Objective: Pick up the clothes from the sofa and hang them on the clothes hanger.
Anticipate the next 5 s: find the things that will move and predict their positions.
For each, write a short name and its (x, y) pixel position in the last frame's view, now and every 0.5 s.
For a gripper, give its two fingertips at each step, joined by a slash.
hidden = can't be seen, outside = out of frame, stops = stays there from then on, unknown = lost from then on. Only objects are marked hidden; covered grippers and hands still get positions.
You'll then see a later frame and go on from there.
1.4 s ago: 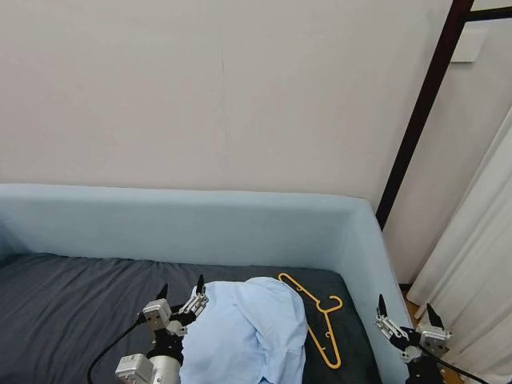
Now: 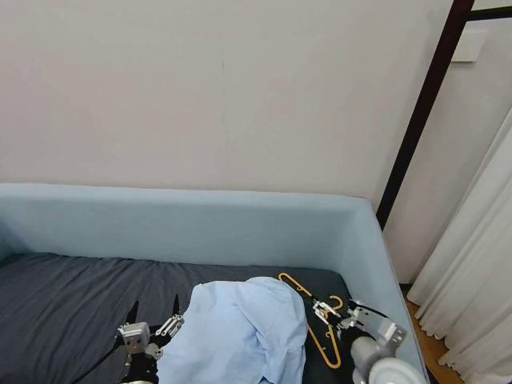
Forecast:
light blue shirt: (238, 338) (238, 338) (238, 338) (248, 334) (274, 325) (299, 315) (320, 298) (340, 279) (360, 260) (319, 294) (293, 316)
robot's left gripper: (138, 304)/(174, 297) (120, 308)/(158, 300) (121, 307)/(159, 298) (118, 309)/(156, 300) (120, 312)/(158, 302) (120, 312)/(158, 301) (117, 309)/(156, 297) (118, 307)/(156, 296) (114, 308)/(153, 296) (87, 310)/(129, 297) (78, 315)/(121, 300)
robot's right gripper: (337, 314)/(314, 298) (317, 319)/(298, 302) (311, 330)/(294, 318) (300, 325)/(295, 322) (297, 305)/(297, 305) (331, 219)/(331, 219) (363, 164)/(363, 164) (396, 122)/(396, 122) (385, 115)/(385, 115) (271, 266)/(271, 266) (232, 270)/(230, 270)

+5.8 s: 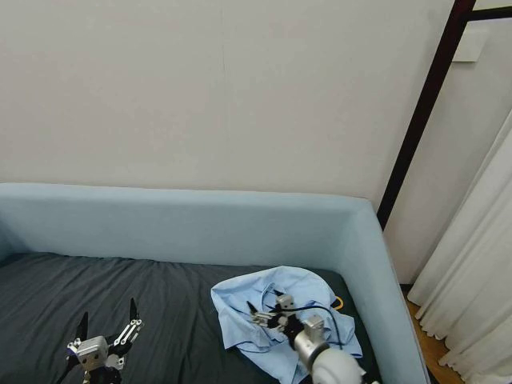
light blue shirt: (283, 317) (283, 317) (283, 317) (283, 317) (283, 316) (282, 312) (279, 302) (275, 291) stops
robot's left gripper: (87, 315)/(130, 301) (91, 315)/(133, 301) (85, 319)/(127, 304) (85, 317)/(127, 302) (89, 315)/(130, 301) (102, 304)/(141, 292) (157, 292)/(190, 292) (217, 301)/(246, 312) (263, 309)/(288, 329) (271, 301)/(297, 315) (275, 298)/(301, 310)
robot's right gripper: (271, 292)/(247, 302) (308, 305)/(285, 315) (307, 309)/(284, 319) (299, 317)/(287, 320) (296, 320)/(296, 320) (287, 270)/(287, 270) (288, 204)/(288, 204) (284, 197)/(284, 197) stops

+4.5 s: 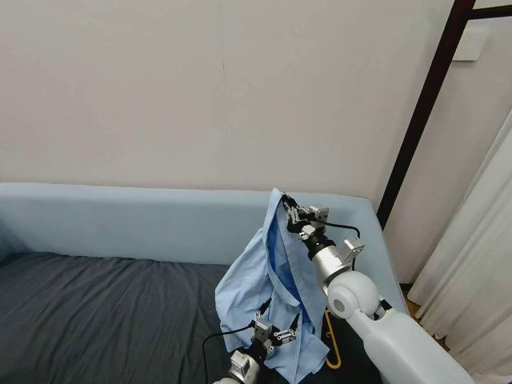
light blue shirt: (275, 290) (275, 291) (276, 292) (276, 293) (277, 294) (280, 284) (278, 252) (264, 232) (251, 266) (243, 304) (237, 315)
robot's left gripper: (271, 301)/(297, 315) (275, 298)/(301, 310) (280, 299)/(307, 306) (279, 297)/(295, 301) (284, 297)/(286, 298) (265, 281)/(265, 281) (228, 202)/(229, 202) (195, 138)/(195, 139) (202, 188)/(202, 188) (193, 265)/(193, 265) (190, 259)/(190, 259)
robot's right gripper: (284, 195)/(284, 195) (285, 196)/(285, 196) (286, 198)/(286, 198) (289, 202)/(289, 202) (291, 206)/(290, 206) (305, 202)/(305, 202) (332, 159)/(332, 159) (357, 96)/(357, 96) (337, 181)/(337, 181) (306, 234)/(306, 234) (303, 250)/(297, 252)

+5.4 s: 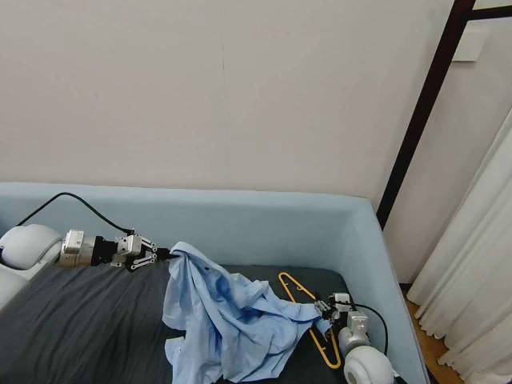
light blue shirt: (231, 321) (219, 316) (214, 317) (214, 319) stops
orange clothes hanger: (316, 318) (316, 318) (316, 318) (316, 318) (316, 318) (316, 318) (317, 318) (323, 302) (317, 247) (276, 250) (245, 268)
robot's left gripper: (176, 254)/(176, 254) (147, 238)/(147, 238) (149, 239)/(149, 239) (156, 246)/(156, 247) (156, 247)/(156, 247) (156, 245)/(156, 246) (158, 246)/(158, 246) (158, 245)/(158, 245) (161, 245)/(161, 245) (158, 247)/(158, 247) (157, 250)/(157, 250)
robot's right gripper: (336, 294)/(318, 294) (353, 315)/(327, 316) (351, 310)/(325, 311) (337, 299)/(313, 303) (333, 319)/(308, 324) (353, 331)/(329, 337) (345, 344)/(334, 347) (341, 342)/(339, 343) (356, 277)/(354, 277) (329, 254)/(327, 255) (301, 278)/(300, 279)

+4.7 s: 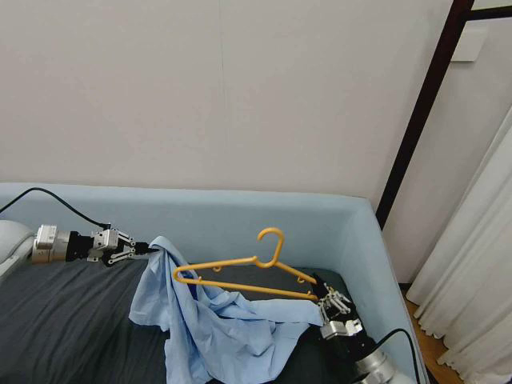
light blue shirt: (218, 321) (218, 321) (217, 321) (216, 324) (218, 328) (222, 310) (226, 306) (225, 308) (217, 313) (210, 318) (210, 317)
orange clothes hanger: (253, 271) (239, 266) (234, 271) (219, 272) (213, 278) (229, 261) (239, 255) (238, 256) (226, 261) (214, 266) (214, 264)
robot's left gripper: (156, 248)/(156, 248) (155, 249)/(155, 250) (154, 252)/(154, 253) (183, 258)/(183, 258) (220, 280)/(220, 280) (221, 285)/(221, 286) (190, 265)/(190, 289) (168, 223)/(173, 263) (164, 226)/(169, 262) (178, 244)/(183, 278) (192, 251)/(193, 271)
robot's right gripper: (315, 276)/(314, 277) (295, 272)/(293, 273) (293, 277)/(292, 278) (275, 279)/(274, 280) (268, 281)/(267, 282) (282, 269)/(280, 270) (300, 256)/(299, 257) (284, 263)/(283, 264) (280, 264)/(279, 265) (271, 269)/(270, 270) (271, 263)/(270, 264)

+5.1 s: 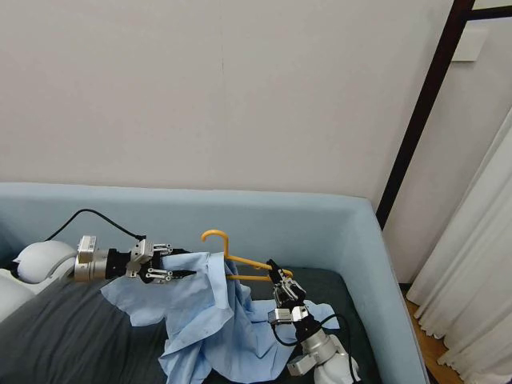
light blue shirt: (210, 317) (209, 318) (207, 318) (200, 307) (199, 317) (198, 323) (197, 325) (197, 326) (197, 326) (200, 322) (211, 314)
orange clothes hanger: (214, 264) (214, 266) (206, 264) (194, 241) (190, 256) (186, 264) (183, 268) (179, 272) (179, 270) (181, 266) (187, 262)
robot's left gripper: (192, 255)/(192, 271) (188, 268)/(188, 271) (181, 268)/(181, 271) (170, 247)/(170, 249) (171, 252)/(171, 254) (161, 288)/(161, 290) (164, 282)/(164, 284) (158, 276)/(158, 278) (158, 275)/(158, 277) (160, 273)/(160, 275) (168, 263)/(168, 265)
robot's right gripper: (272, 263)/(271, 264) (271, 262)/(270, 263) (279, 257)/(271, 261) (290, 277)/(267, 291) (295, 290)/(275, 307) (268, 296)/(251, 315) (265, 286)/(250, 306) (263, 293)/(250, 313) (254, 300)/(247, 309) (253, 304)/(253, 304) (290, 258)/(290, 258)

